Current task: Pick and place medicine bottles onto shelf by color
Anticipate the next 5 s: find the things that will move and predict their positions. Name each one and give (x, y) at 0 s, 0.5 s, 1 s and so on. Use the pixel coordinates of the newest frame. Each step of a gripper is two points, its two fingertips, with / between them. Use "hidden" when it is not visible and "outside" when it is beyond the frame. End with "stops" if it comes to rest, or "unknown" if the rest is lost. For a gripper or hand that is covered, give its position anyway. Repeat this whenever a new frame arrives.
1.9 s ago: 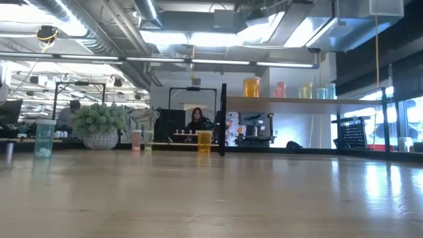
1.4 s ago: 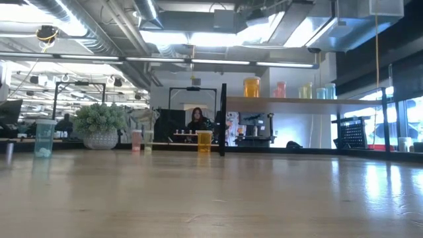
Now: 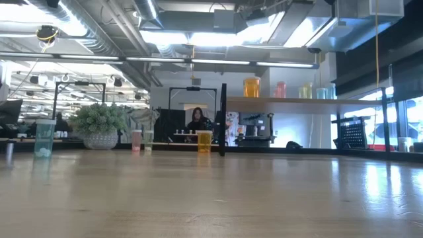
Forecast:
robot's left gripper: (54, 7)/(55, 3) (58, 6)/(59, 1) (68, 20)/(71, 11) (58, 55)/(60, 47) (41, 94)/(42, 91) (44, 110)/(42, 110) (45, 122)/(43, 123) (50, 132)/(48, 133) (48, 132)/(45, 132) (47, 132)/(44, 132) (42, 131)/(40, 131)

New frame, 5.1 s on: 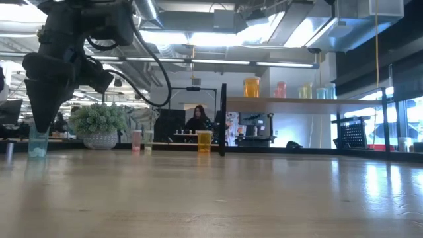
teal medicine bottle with white pills: (38, 139) (69, 110) (124, 48) (141, 32) (146, 28) (147, 28) (151, 24) (156, 20) (158, 19) (161, 18) (164, 19)
robot's left gripper: (41, 131)/(40, 131) (65, 105)/(64, 102) (127, 42)/(128, 36) (146, 26)/(146, 20) (146, 26)/(146, 20) (146, 26)/(146, 19) (150, 24)/(151, 17) (155, 21)/(155, 13) (157, 19)/(157, 11) (160, 16)/(161, 8) (166, 18)/(166, 10)
robot's right gripper: outside outside outside outside outside/(244, 4) outside/(216, 4) (179, 15)/(182, 32) (162, 13)/(166, 31) (161, 9)/(165, 26) stops

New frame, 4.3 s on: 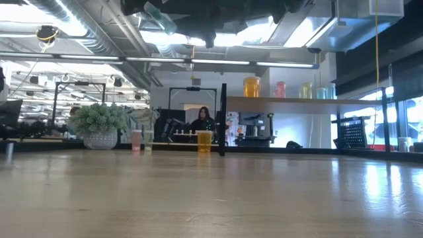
teal medicine bottle with white pills: (160, 18) (163, 18) (166, 19) (162, 30) (131, 86) (99, 141) (93, 152) stops
robot's left gripper: (159, 18)/(159, 10) (166, 17)/(166, 9) (166, 18)/(166, 10) (166, 19)/(167, 11) (166, 20)/(167, 9) (168, 23)/(170, 11) (120, 32)/(119, 21) (83, 75)/(75, 67) (89, 99)/(81, 95) (139, 55)/(135, 49) (95, 59)/(91, 55)
robot's right gripper: (161, 9)/(165, 26) (161, 9)/(165, 26) (161, 10)/(165, 26) (162, 13)/(164, 24) (162, 12)/(164, 24) (162, 11)/(164, 23) (162, 8)/(163, 20) (169, 26)/(169, 35) (175, 35)/(173, 43) (181, 45)/(179, 52) (193, 60)/(191, 68)

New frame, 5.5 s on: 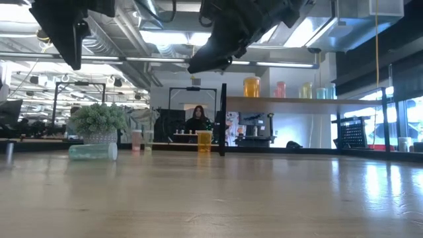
teal medicine bottle with white pills: (93, 152) (93, 152) (93, 152) (93, 152) (103, 152) (120, 152) (139, 153) stops
robot's left gripper: (76, 70)/(71, 66) (76, 71)/(72, 66) (60, 104)/(53, 102) (57, 142)/(49, 143) (72, 149)/(66, 151) (96, 149)/(92, 151) (119, 148)/(117, 148) (121, 95)/(118, 92) (123, 58)/(120, 53) stops
robot's right gripper: (191, 64)/(190, 71) (190, 59)/(190, 69) (190, 55)/(189, 66) (190, 55)/(189, 65) (190, 55)/(188, 65) (190, 55)/(189, 65) (192, 58)/(191, 68) (199, 63)/(196, 73) (192, 66)/(191, 73) (191, 66)/(191, 73) (189, 76)/(187, 84)

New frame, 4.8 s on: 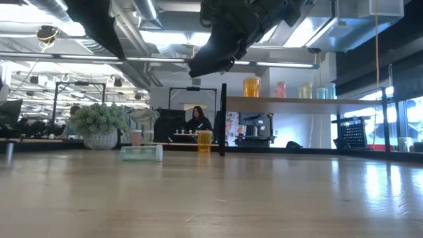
teal medicine bottle with white pills: (141, 153) (141, 153) (141, 153) (138, 153) (138, 153) (138, 153) (138, 153) (138, 153) (139, 150) (152, 135) (175, 114)
robot's left gripper: (123, 58)/(120, 54) (123, 56)/(120, 52) (123, 56)/(120, 52) (123, 56)/(120, 52) (123, 56)/(120, 52) (123, 56)/(120, 52) (119, 56)/(116, 51) (113, 57)/(109, 50) stops
robot's right gripper: (191, 67)/(191, 75) (179, 114)/(178, 117) (163, 146)/(163, 146) (158, 146)/(160, 145) (155, 149)/(158, 147) (155, 151)/(157, 150) (152, 157)/(155, 155) (149, 161)/(152, 159) (149, 160)/(152, 159) (162, 140)/(165, 141) (187, 110)/(189, 113)

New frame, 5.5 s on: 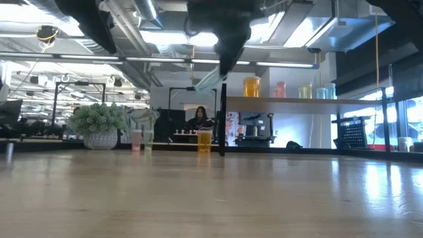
teal medicine bottle with white pills: (210, 80) (243, 81) (257, 31) (282, 16) (314, 25) (340, 40) (360, 52) (372, 45) (365, 48) (356, 47) (354, 46)
robot's left gripper: (113, 54)/(107, 47) (137, 27)/(132, 18) (153, 16)/(149, 7) outside outside outside outside (233, 8)/outside (234, 8)/outside (244, 3)/outside (274, 6)/outside
robot's right gripper: (223, 75)/(223, 80) (259, 74)/(256, 77) (268, 23)/(266, 30) outside (336, 16)/(337, 22) (349, 34)/(350, 41) (373, 48)/(374, 55) (386, 37)/(387, 46) (381, 39)/(381, 47) (365, 38)/(367, 45) (366, 38)/(367, 44)

